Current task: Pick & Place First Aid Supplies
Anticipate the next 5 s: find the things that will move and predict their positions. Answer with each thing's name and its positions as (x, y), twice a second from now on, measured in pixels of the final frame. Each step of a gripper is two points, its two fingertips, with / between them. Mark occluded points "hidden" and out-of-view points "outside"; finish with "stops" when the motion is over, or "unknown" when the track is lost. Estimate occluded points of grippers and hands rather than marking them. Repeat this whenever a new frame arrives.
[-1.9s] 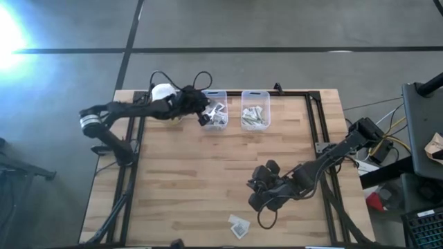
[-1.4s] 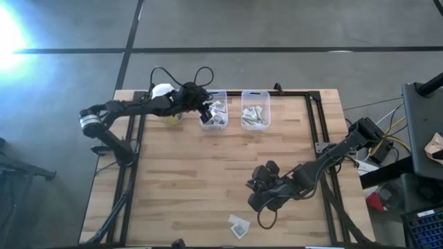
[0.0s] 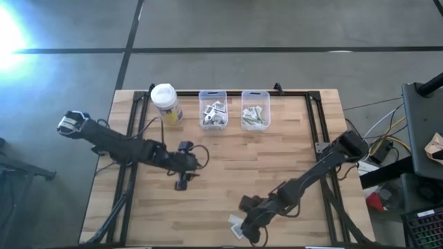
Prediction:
square antiseptic wipe packet: (239, 230) (239, 230) (240, 227) (236, 213) (229, 195) (227, 190) (225, 189) (224, 188) (223, 188) (223, 188) (221, 186)
white wrapped adhesive bandage: (239, 221) (239, 221) (239, 220) (236, 208) (231, 191) (229, 186) (227, 186) stops
robot's left gripper: (201, 165)/(200, 173) (199, 174)/(198, 182) (199, 173)/(198, 182) (199, 172)/(198, 181) (199, 176)/(197, 184) (210, 184)/(207, 192) (218, 188)/(214, 195) (220, 190)/(217, 197) (222, 186)/(221, 189) (221, 189)/(221, 189) (219, 190)/(219, 190)
robot's right gripper: (241, 228)/(242, 226) (240, 233)/(241, 231) (242, 230)/(243, 228) (241, 216)/(242, 214) (233, 197)/(235, 196) (231, 194)/(233, 192) (230, 194)/(231, 193) (228, 194)/(230, 193) stops

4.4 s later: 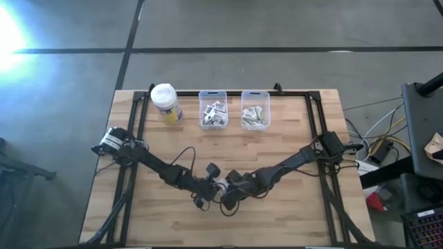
square antiseptic wipe packet: (223, 188) (221, 189) (219, 177) (216, 165) (212, 138) (210, 115) (210, 109) stops
robot's left gripper: (221, 189)/(221, 189) (219, 191)/(219, 191) (219, 190)/(219, 190) (215, 172)/(215, 172) (204, 137)/(204, 137) (205, 110)/(205, 110) (207, 106)/(207, 106) (207, 109)/(207, 109) (207, 108)/(207, 109) (203, 105)/(206, 111) (200, 137)/(201, 144)
robot's right gripper: (227, 194)/(229, 193) (226, 195)/(228, 193) (227, 197)/(230, 193) (237, 200)/(239, 196) (236, 199)/(238, 196) (236, 197)/(238, 195) (236, 197)/(238, 194) (235, 195)/(237, 192) (234, 197)/(237, 191) (228, 200)/(230, 194) (229, 201)/(229, 194)

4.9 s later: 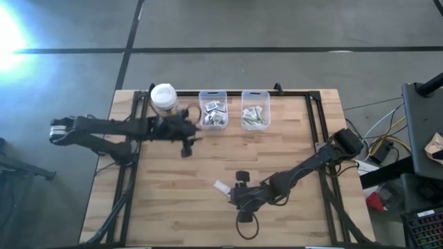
white wrapped adhesive bandage: (224, 188) (224, 188) (224, 188) (224, 188) (224, 187) (226, 185) (228, 179) (235, 162) (242, 146) (254, 118) (255, 113)
robot's left gripper: (201, 127)/(202, 134) (197, 167)/(195, 175) (194, 174)/(192, 181) (194, 172)/(193, 180) (194, 172)/(193, 180) (194, 172)/(193, 180) (194, 172)/(193, 180) (194, 171)/(192, 179) (192, 173)/(191, 180) (191, 172)/(190, 177) (185, 166)/(185, 166)
robot's right gripper: (229, 201)/(229, 194) (229, 201)/(229, 195) (229, 201)/(229, 195) (227, 197)/(227, 192) (230, 196)/(230, 191) (232, 189)/(232, 189) (235, 189)/(235, 189) (239, 182)/(239, 182) (246, 153)/(246, 153) (258, 121)/(258, 121) (257, 120)/(257, 120)

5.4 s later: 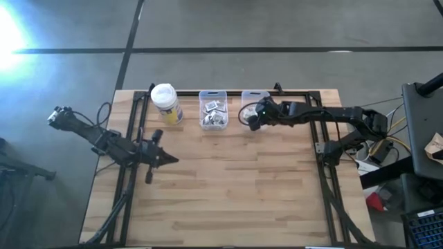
robot's left gripper: (178, 160)/(178, 160) (173, 157)/(173, 157) (170, 155)/(170, 155) (171, 164)/(171, 164) stops
robot's right gripper: (258, 117)/(259, 117) (254, 116)/(257, 113) (254, 116)/(257, 112) (261, 128)/(261, 125) (280, 136)/(280, 133) (284, 155)/(283, 151) (280, 149)/(279, 146) stops

